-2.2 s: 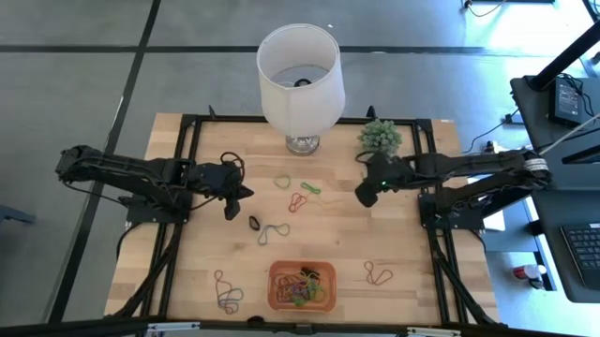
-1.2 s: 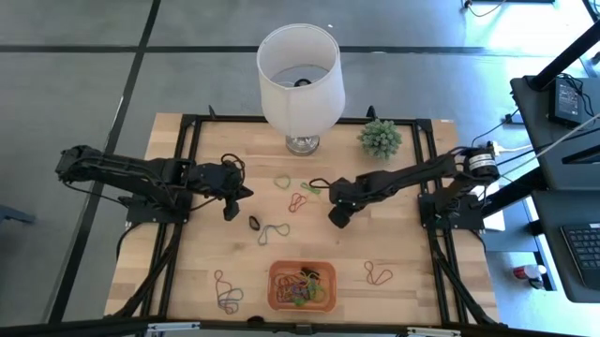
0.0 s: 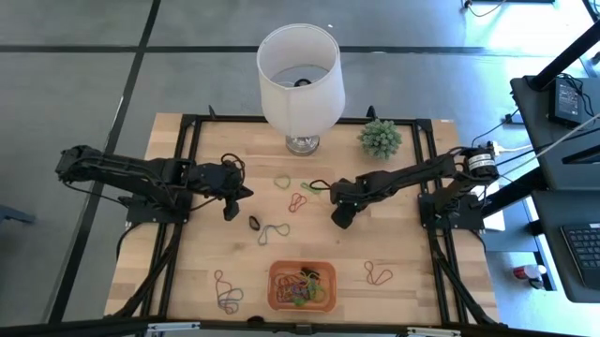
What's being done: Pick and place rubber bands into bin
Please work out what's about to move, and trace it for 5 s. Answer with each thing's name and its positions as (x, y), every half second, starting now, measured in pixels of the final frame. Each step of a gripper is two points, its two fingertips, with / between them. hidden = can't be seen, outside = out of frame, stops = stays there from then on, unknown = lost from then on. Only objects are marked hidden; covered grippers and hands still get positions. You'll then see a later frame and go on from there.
robot's left gripper: (253, 194)/(253, 194) (253, 194)/(253, 194) (253, 194)/(253, 194) (253, 194)/(253, 194) (253, 194)/(253, 194) (253, 195)/(253, 195) (253, 195)/(253, 196) (253, 195)/(253, 196) (252, 205)/(252, 205) (249, 218)/(249, 218) (246, 225)/(246, 225)
robot's right gripper: (344, 211)/(348, 206) (341, 206)/(346, 201) (359, 206)/(363, 200) (356, 209)/(359, 203) (357, 214)/(358, 208) (358, 213)/(359, 212) (351, 193)/(351, 193) (337, 201)/(337, 201) (307, 248)/(307, 248) (299, 277)/(299, 277) (296, 289)/(296, 289)

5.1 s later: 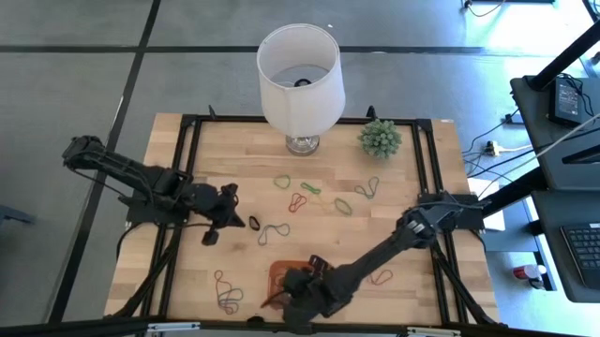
robot's left gripper: (245, 227)/(245, 227) (242, 228)/(242, 228) (243, 224)/(243, 224) (248, 218)/(248, 220) (253, 215)/(249, 224) (254, 219)/(251, 225) (265, 215)/(265, 216) (280, 235)/(280, 235) (292, 272)/(292, 272) (295, 286)/(295, 286) (293, 284)/(298, 290)
robot's right gripper: (295, 288)/(295, 288) (293, 291)/(295, 289) (297, 288)/(302, 279) (324, 265)/(327, 261) (317, 247)/(317, 247) (304, 248)/(304, 248) (344, 231)/(344, 231) (367, 222)/(367, 221) (368, 224)/(368, 224) (370, 230)/(371, 230) (373, 236)/(373, 235)

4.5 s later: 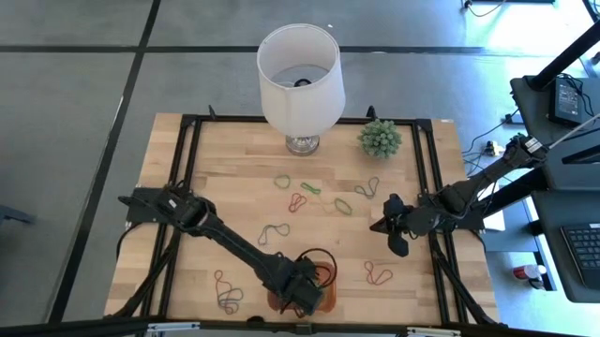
robot's left gripper: (295, 286)/(295, 286) (293, 284)/(298, 290) (298, 283)/(300, 286) (295, 272)/(295, 272) (284, 251)/(284, 251) (266, 237)/(266, 237) (250, 225)/(250, 225) stops
robot's right gripper: (370, 230)/(371, 230) (373, 236)/(373, 235) (382, 244)/(382, 244) (386, 262)/(386, 262) (378, 279)/(378, 275) (373, 286)/(375, 275) (375, 278)/(376, 277) (359, 279)/(359, 279) (324, 277)/(324, 277) (319, 284)/(319, 284) (323, 281)/(323, 275)

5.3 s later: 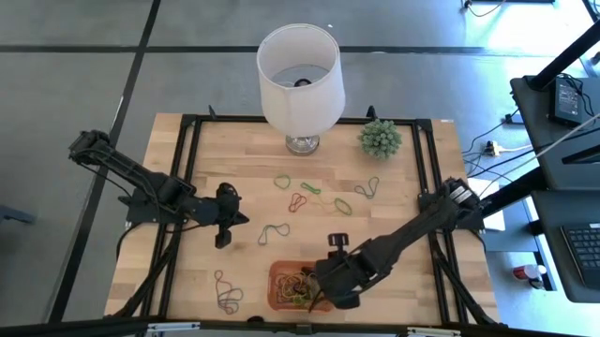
light green rubber band: (282, 182) hidden hidden hidden hidden hidden hidden hidden hidden hidden (283, 282)
robot's left gripper: (249, 221)/(249, 221) (259, 216)/(259, 216) (284, 191)/(284, 192) (277, 172)/(282, 177) (276, 177)/(279, 180) (279, 179)/(280, 179) (284, 185)/(284, 185) (286, 227)/(286, 227) (284, 274)/(284, 274) (284, 278)/(283, 284) (278, 246)/(278, 248)
robot's right gripper: (330, 276)/(329, 268) (359, 251)/(359, 250) (370, 222)/(370, 221) (367, 216)/(367, 215) (366, 212)/(366, 211) (365, 207)/(365, 207) (362, 202)/(362, 201) (362, 202)/(362, 202) (361, 205)/(361, 205) (359, 212)/(359, 212) (359, 216)/(359, 216)

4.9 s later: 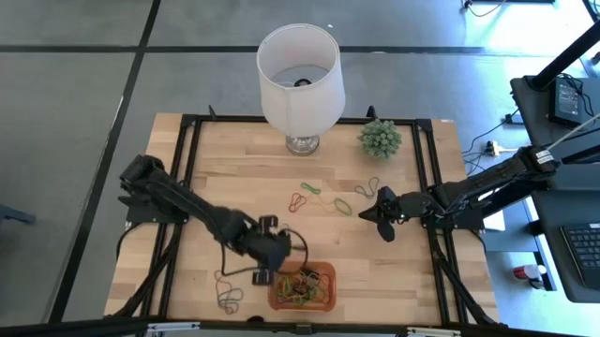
robot's left gripper: (281, 254)/(281, 259) (270, 216)/(270, 216) (260, 203)/(260, 203) (252, 202)/(252, 202) (251, 209)/(251, 209) stops
robot's right gripper: (359, 216)/(359, 216) (358, 213)/(358, 212) (348, 201)/(348, 200) (320, 210)/(322, 199) (323, 213)/(330, 199) (326, 206)/(326, 206) (320, 200)/(320, 200) (293, 241)/(293, 241) (310, 289)/(310, 289) (308, 282)/(309, 280) (309, 282)/(315, 273)

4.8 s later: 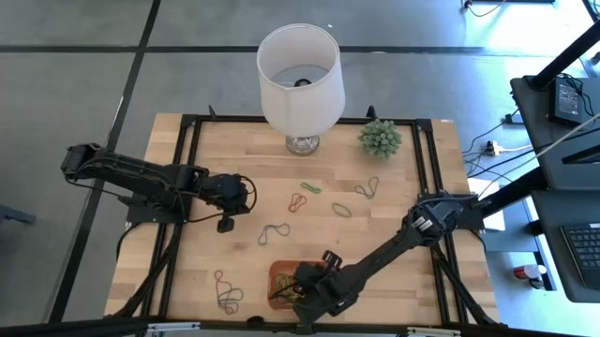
robot's left gripper: (250, 212)/(250, 213) (250, 212)/(250, 213) (255, 211)/(255, 212) (252, 218)/(252, 218) (249, 253)/(249, 255) (238, 286)/(237, 294) (236, 285)/(235, 288) (229, 275)/(229, 275) (234, 254)/(234, 255) (268, 248)/(268, 248) (298, 269)/(298, 269)
robot's right gripper: (307, 282)/(310, 276) (325, 269)/(330, 261) (336, 240)/(336, 240) (351, 236)/(351, 236) (369, 220)/(369, 220) stops

